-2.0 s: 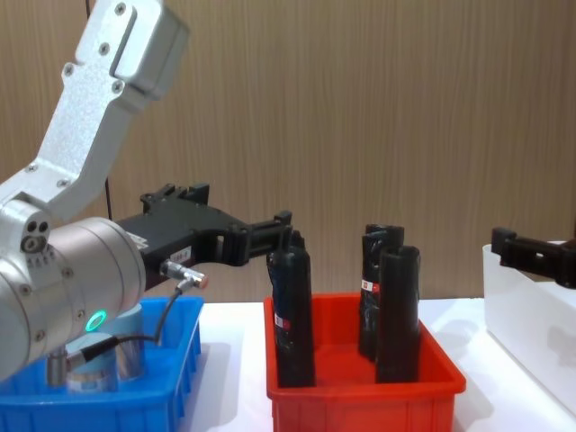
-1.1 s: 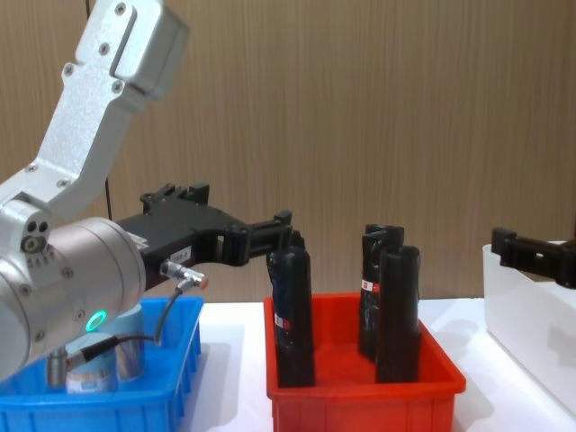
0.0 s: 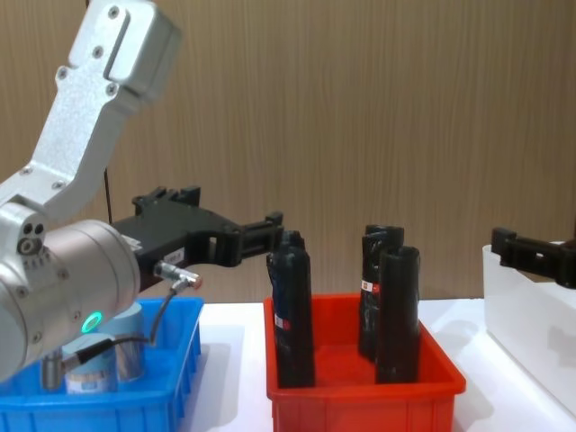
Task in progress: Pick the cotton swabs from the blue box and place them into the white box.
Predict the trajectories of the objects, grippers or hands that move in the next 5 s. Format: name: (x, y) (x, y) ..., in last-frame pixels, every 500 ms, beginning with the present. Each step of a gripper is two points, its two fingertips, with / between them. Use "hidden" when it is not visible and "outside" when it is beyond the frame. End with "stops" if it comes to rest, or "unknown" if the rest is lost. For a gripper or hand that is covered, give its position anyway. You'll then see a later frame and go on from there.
clear swab jar with blue lid: (91, 372) (91, 372) (91, 372) (91, 372) (91, 372) (91, 372) (91, 372) (91, 372) (93, 371) (119, 320) (177, 235)
left gripper: (275, 225)/(192, 196) (233, 241)/(148, 220) (197, 258)/(113, 243) (171, 273)/(92, 264) (146, 292)/(70, 288) (129, 314)/(53, 313) (121, 329)/(51, 329) (116, 339)/(56, 339) (115, 345)/(71, 343) (141, 292)/(101, 287) (199, 208)/(159, 200)

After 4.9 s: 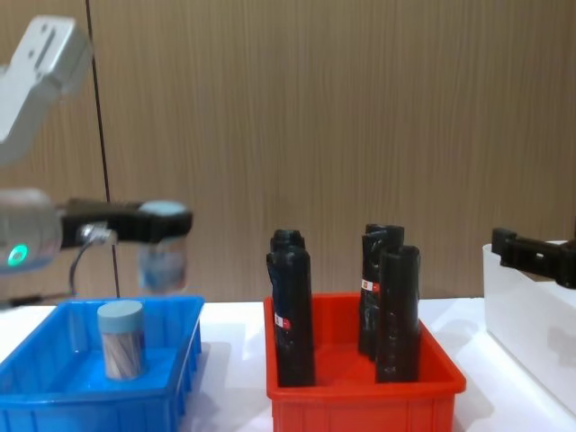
clear swab jar with blue lid: (163, 247) (234, 186) (308, 166) (363, 166) (390, 164) (398, 163) stops
left gripper: (185, 221)/(145, 213) (254, 155)/(218, 149) (325, 127)/(293, 125) (381, 119)/(351, 121) (408, 115)/(379, 118) (416, 114)/(388, 116) stops
right gripper: (500, 241)/(574, 224) (500, 241)/(574, 224) (500, 241)/(574, 224) (500, 241)/(574, 224) (500, 241)/(574, 224) (496, 242)/(574, 223) (481, 237)/(558, 205) (458, 223)/(529, 185) (433, 215)/(499, 180) (413, 213)/(476, 183) (400, 208)/(460, 182)

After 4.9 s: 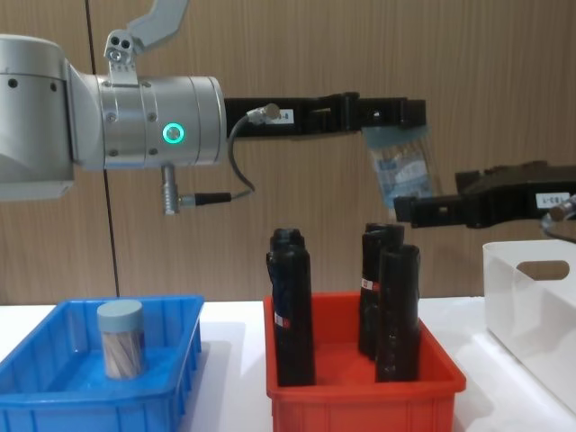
clear swab jar with blue lid: (401, 163) (401, 162) (401, 160) (400, 151) (404, 146) (456, 156) (528, 177) (574, 194) hidden hidden hidden
left gripper: (419, 113)/(391, 116) (419, 113)/(391, 116) (418, 113)/(390, 115) (424, 111)/(383, 114) (426, 111)/(379, 114) stops
right gripper: (401, 209)/(463, 183) (392, 204)/(452, 182) (384, 198)/(437, 181) (381, 191)/(422, 178) (384, 187)/(424, 174) (435, 195)/(477, 181) (509, 212)/(540, 197) (561, 227)/(574, 211) outside outside outside

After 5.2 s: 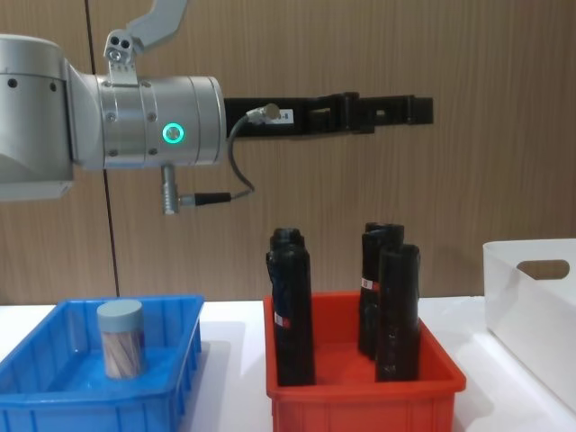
left gripper: (427, 111)/(378, 114) (409, 141)/(349, 139) (373, 185)/(308, 174) (340, 212)/(269, 191) (307, 224)/(229, 195) (288, 225)/(205, 195) stops
right gripper: outside outside (548, 261)/(574, 248) (515, 252)/(574, 236) (501, 243)/(574, 226) (499, 241)/(574, 224) (498, 243)/(574, 225) (487, 251)/(564, 230) (467, 263)/(535, 240) (441, 269)/(502, 247) (413, 270)/(472, 251)

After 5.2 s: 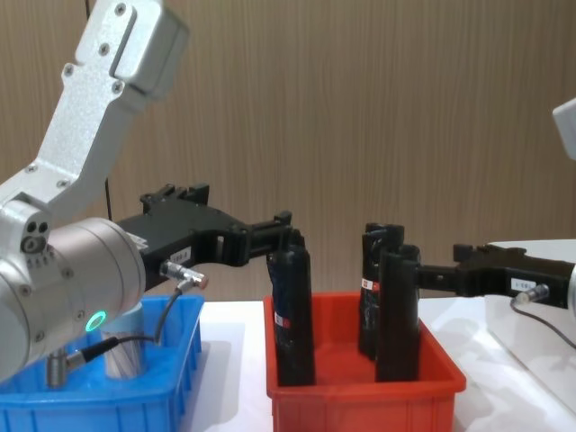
black garbage bag roll: (398, 320) (398, 320) (398, 320) (398, 320) (399, 312) (401, 300) (416, 260) (457, 183) (525, 135) (574, 137) hidden
right gripper: (402, 271)/(460, 253) (398, 272)/(452, 254) (389, 274)/(442, 257) (382, 274)/(430, 260) (382, 268)/(426, 255) (386, 256)/(426, 246) (405, 217)/(443, 209) (454, 139)/(490, 132) (523, 87)/(552, 80) (572, 90)/(574, 83) outside

